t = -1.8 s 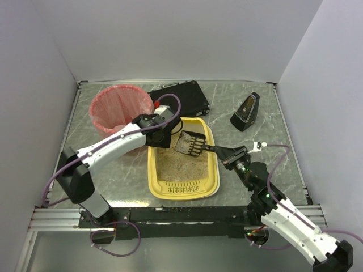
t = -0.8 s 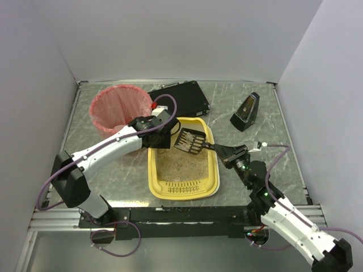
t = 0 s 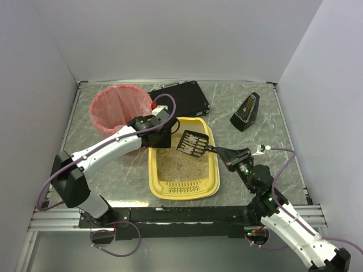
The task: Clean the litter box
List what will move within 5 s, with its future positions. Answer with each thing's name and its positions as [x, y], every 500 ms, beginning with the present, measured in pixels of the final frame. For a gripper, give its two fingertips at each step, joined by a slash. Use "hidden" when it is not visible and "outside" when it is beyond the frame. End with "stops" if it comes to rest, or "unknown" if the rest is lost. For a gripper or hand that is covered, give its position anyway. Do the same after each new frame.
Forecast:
black slotted litter scoop: [196, 144] [194, 148] [194, 146] [192, 137] [164, 110] [140, 102] [138, 95] [164, 110] [184, 145] [183, 147] [177, 147]
robot's left gripper: [153, 144]/[166, 145] [152, 143]/[172, 143] [145, 139]/[167, 137] [135, 144]/[155, 139] [120, 150]/[139, 141] [117, 159]/[136, 149] [123, 158]/[141, 149] [134, 155]/[152, 147] [142, 152]/[160, 146] [145, 152]/[163, 145] [149, 152]/[166, 145]
robot's right gripper: [217, 148]/[217, 149] [215, 150]/[215, 151] [215, 149]/[216, 150] [217, 145]/[218, 146] [190, 103]/[191, 104] [148, 91]/[151, 90] [140, 94]/[142, 92] [193, 88]/[195, 88] [196, 132]/[198, 133] [194, 137]/[196, 138] [186, 138]/[188, 139]

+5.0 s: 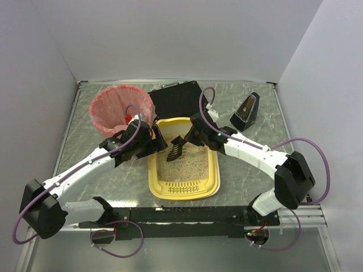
black slotted litter scoop: [177, 147] [174, 147] [172, 147] [172, 147] [175, 145] [180, 143] [184, 142] [186, 142] [187, 144] [188, 144] [190, 142]
robot's left gripper: [149, 152]/[167, 145] [151, 152]/[168, 146] [151, 153]/[168, 146] [151, 152]/[169, 146] [151, 152]/[169, 146] [151, 151]/[169, 145] [151, 152]/[169, 146] [151, 150]/[168, 144] [145, 144]/[162, 137] [141, 145]/[158, 137] [142, 145]/[159, 137]
robot's right gripper: [186, 138]/[188, 139] [182, 138]/[184, 139] [181, 140]/[183, 140] [184, 139]/[185, 140] [189, 139]/[190, 140] [197, 137]/[199, 137] [202, 137]/[204, 138] [206, 138]/[207, 139] [209, 144]/[210, 145] [210, 145]/[210, 146] [214, 142]/[215, 143]

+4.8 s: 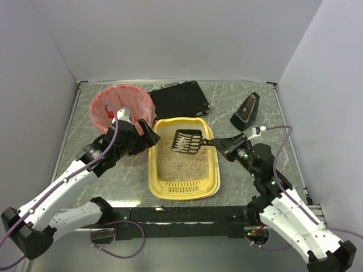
black slotted litter scoop: [189, 142] [190, 143] [190, 144] [191, 143] [186, 127] [157, 91] [146, 91] [135, 93] [148, 102] [179, 120] [195, 134]
robot's left gripper: [142, 145]/[159, 137] [142, 143]/[159, 136] [141, 145]/[158, 138] [139, 147]/[156, 139] [134, 150]/[151, 142] [127, 152]/[145, 144] [126, 153]/[144, 144] [126, 153]/[143, 143] [130, 152]/[147, 143] [138, 151]/[155, 144] [138, 152]/[154, 144]
robot's right gripper: [212, 139]/[213, 141] [210, 139]/[211, 140] [210, 140]/[211, 141] [212, 138]/[213, 140] [208, 119]/[209, 120] [178, 81]/[179, 82] [150, 83]/[152, 83] [135, 91]/[137, 89] [151, 79]/[153, 77] [211, 104]/[213, 104] [187, 123]/[189, 123]

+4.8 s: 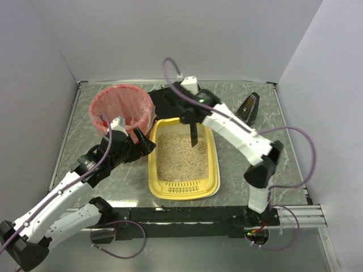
black slotted litter scoop: [194, 133] [196, 137] [198, 141] [201, 145] [201, 147] [194, 150] [187, 151] [185, 150] [178, 151] [172, 154] [169, 157]
robot's left gripper: [138, 152]/[154, 144] [137, 152]/[154, 145] [137, 155]/[153, 147] [137, 155]/[153, 147] [136, 155]/[152, 147] [138, 155]/[155, 148] [140, 156]/[157, 148] [146, 155]/[162, 148] stops
robot's right gripper: [190, 117]/[193, 117] [190, 121]/[192, 121] [195, 127]/[197, 126] [194, 132]/[196, 132] [193, 136]/[195, 135] [188, 137]/[191, 136] [184, 137]/[186, 136] [185, 137]/[187, 136] [181, 138]/[183, 138] [175, 141]/[177, 141] [173, 141]/[174, 141]

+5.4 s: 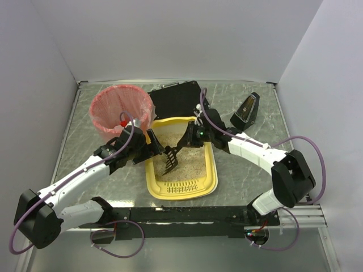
black slotted litter scoop: [171, 158] [172, 153] [175, 146] [178, 145] [180, 144] [180, 145] [183, 143] [186, 142] [187, 145] [187, 145] [186, 137]
robot's left gripper: [148, 157]/[164, 149] [148, 156]/[164, 148] [147, 154]/[164, 147] [147, 156]/[163, 148] [146, 154]/[162, 146] [142, 155]/[158, 146] [140, 155]/[156, 146] [139, 155]/[155, 146] [141, 154]/[157, 146] [139, 157]/[156, 148] [135, 155]/[151, 147]
robot's right gripper: [178, 144]/[180, 144] [182, 139]/[184, 139] [189, 133]/[190, 134] [197, 134]/[198, 135] [199, 135]/[200, 136] [201, 137]/[202, 138] [203, 134]/[204, 135] [206, 136]/[206, 137] [205, 136]/[206, 136] [207, 129]/[209, 129] [206, 129]/[207, 129]

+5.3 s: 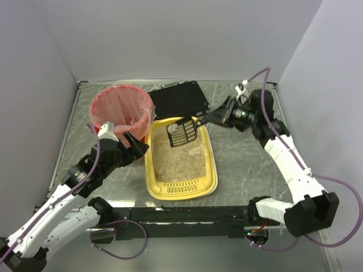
black slotted litter scoop: [185, 131] [163, 104] [139, 101] [137, 95] [153, 109] [181, 146] [182, 157] [176, 164] [172, 171] [171, 172] [170, 169]
robot's left gripper: [132, 153]/[147, 145] [124, 160]/[139, 150] [121, 165]/[134, 154] [124, 168]/[138, 157] [133, 168]/[146, 158] [141, 166]/[153, 157] [145, 166]/[157, 158] [148, 166]/[161, 158] stops
robot's right gripper: [205, 117]/[206, 118] [184, 88]/[186, 89] [144, 84]/[146, 85] [136, 85]/[139, 84] [201, 93]/[203, 93] [193, 138]/[195, 137] [185, 141]/[187, 140] [178, 151]/[179, 150] [176, 157]/[177, 157] [174, 158]/[175, 158] [177, 149]/[178, 149]

